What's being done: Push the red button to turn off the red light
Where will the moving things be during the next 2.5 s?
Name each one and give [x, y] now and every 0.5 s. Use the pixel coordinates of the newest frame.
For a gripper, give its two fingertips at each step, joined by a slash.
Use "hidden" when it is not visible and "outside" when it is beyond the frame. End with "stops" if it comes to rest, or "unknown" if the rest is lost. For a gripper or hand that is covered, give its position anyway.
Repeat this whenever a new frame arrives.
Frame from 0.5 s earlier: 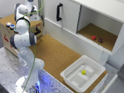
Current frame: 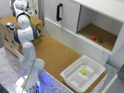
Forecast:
gripper: [24, 14]/[18, 15] [23, 14]/[17, 15] [20, 17]/[13, 18] [14, 17]/[6, 18] [11, 17]/[4, 18] [9, 17]/[4, 18]

